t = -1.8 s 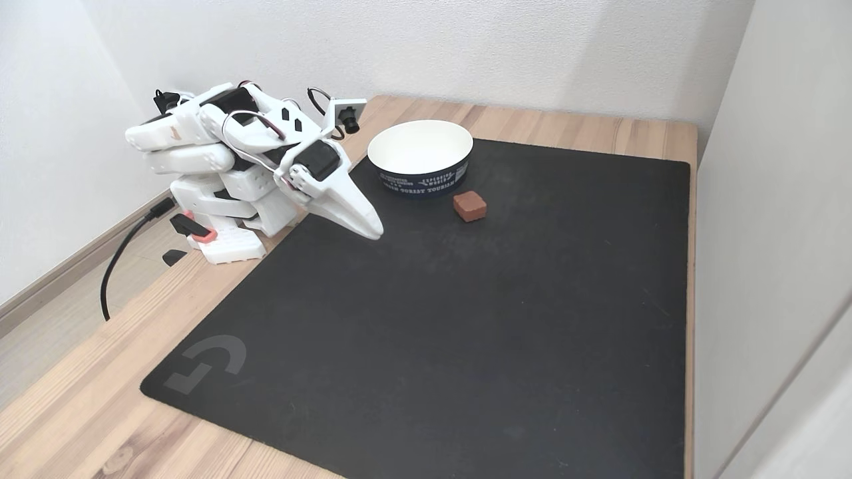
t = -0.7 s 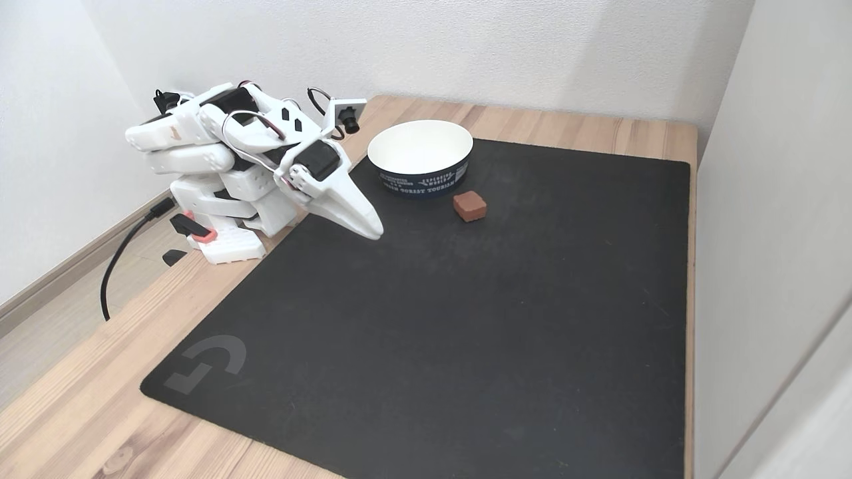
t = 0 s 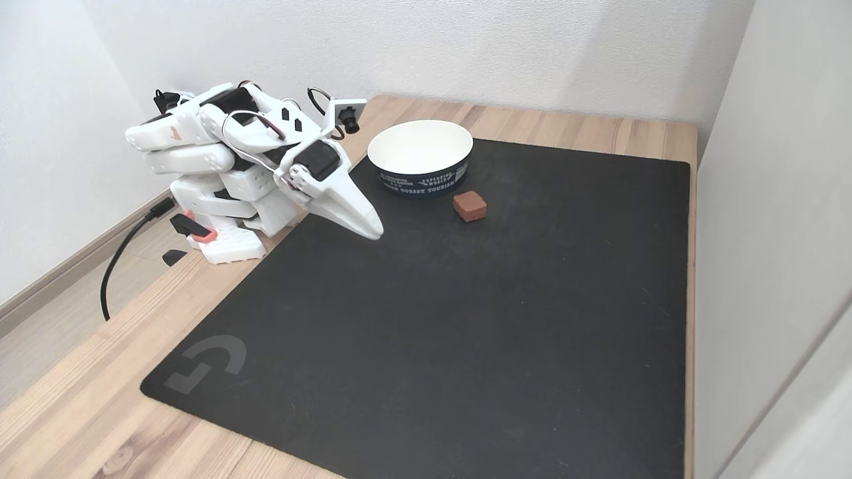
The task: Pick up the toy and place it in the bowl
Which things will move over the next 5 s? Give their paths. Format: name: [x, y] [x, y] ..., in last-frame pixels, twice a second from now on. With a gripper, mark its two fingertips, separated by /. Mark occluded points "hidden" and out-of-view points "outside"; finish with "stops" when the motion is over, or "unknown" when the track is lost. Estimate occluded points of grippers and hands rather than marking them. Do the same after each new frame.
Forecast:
gripper: [373, 244]/[373, 244] [373, 244]/[373, 244] [373, 244]/[373, 244] [373, 244]/[373, 244] [373, 243]/[373, 242] [381, 206]/[381, 206] [423, 183]/[423, 183] [466, 176]/[466, 176] [470, 186]/[470, 186] stops

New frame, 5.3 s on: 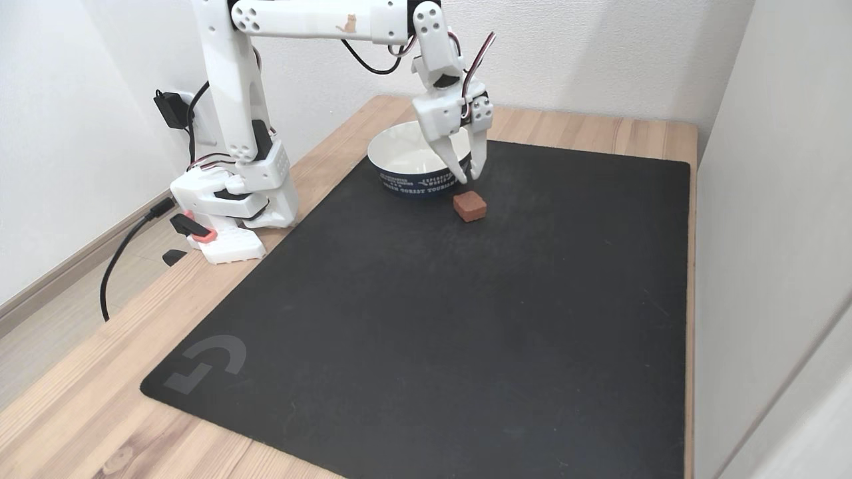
brown toy block: [470, 206] [470, 206] [470, 206] [470, 206] [470, 206] [470, 206] [470, 206] [466, 207] [474, 200] [500, 151] [470, 97]
gripper: [470, 183]/[470, 183] [470, 182]/[470, 182] [466, 182]/[465, 180] [449, 189]/[438, 166] [444, 211]/[433, 186] [444, 222]/[433, 196] [444, 222]/[435, 199] [449, 222]/[443, 209] [462, 218]/[460, 213] [501, 155]/[498, 151] [463, 106]/[461, 102]

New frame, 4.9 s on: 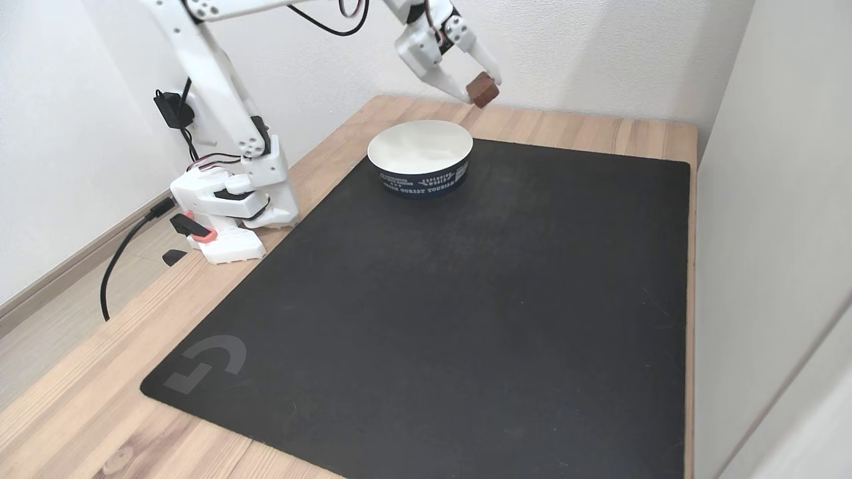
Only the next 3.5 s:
brown toy block: [482, 90] [423, 121] [414, 126] [429, 165] stops
gripper: [480, 103]/[478, 99] [419, 131]/[418, 127] [411, 137]/[409, 130] [416, 140]/[414, 132] [428, 143]/[428, 143] [393, 218]/[394, 218] [378, 241]/[378, 240] [377, 241]/[377, 241]

